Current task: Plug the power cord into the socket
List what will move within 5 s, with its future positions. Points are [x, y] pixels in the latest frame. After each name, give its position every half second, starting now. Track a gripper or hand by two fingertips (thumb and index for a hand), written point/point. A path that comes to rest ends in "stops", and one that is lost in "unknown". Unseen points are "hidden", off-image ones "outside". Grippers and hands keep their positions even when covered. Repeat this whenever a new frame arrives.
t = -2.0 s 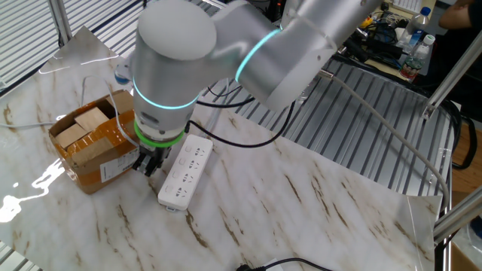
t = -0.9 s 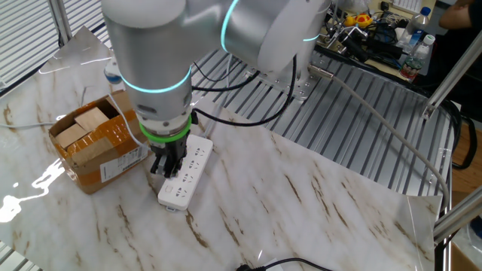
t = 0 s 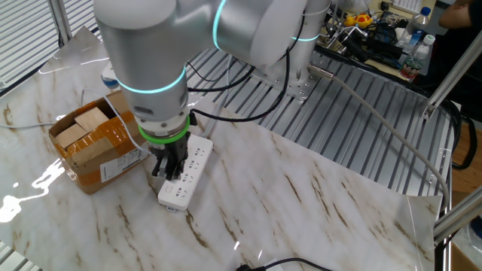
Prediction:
white power plug with cord: [174, 175] [176, 178] [177, 180] [181, 182] stops
gripper: [177, 176]/[178, 172] [180, 182]/[181, 178] [181, 182]/[183, 178] [184, 183]/[185, 180] [186, 187]/[187, 183] [184, 186]/[186, 183] stops

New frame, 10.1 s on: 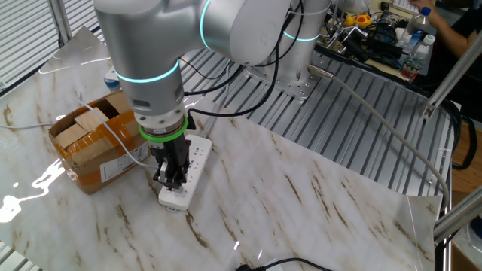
human hand: [416, 5]/[410, 2] [416, 5]/[410, 2] [416, 5]/[410, 2] [415, 5]/[409, 2] [415, 5]/[409, 2] [413, 5]/[406, 1] [413, 4]/[406, 1] [416, 4]/[411, 0] [416, 5]/[410, 1] [408, 12]/[404, 5] [407, 13]/[403, 5]
gripper: [179, 190]/[182, 184] [179, 187]/[182, 180] [180, 186]/[181, 183] [180, 186]/[181, 183] [178, 189]/[181, 183] [179, 187]/[180, 184] [179, 188]/[181, 186] [179, 189]/[181, 186] [181, 192]/[183, 187] [186, 194]/[194, 168] [203, 184]/[202, 159]

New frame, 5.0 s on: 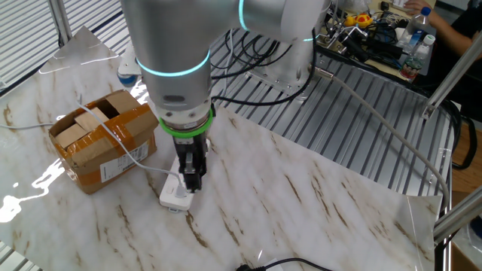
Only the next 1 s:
gripper: [196, 190]/[199, 163] [214, 169]/[209, 153] [221, 146]/[220, 146]

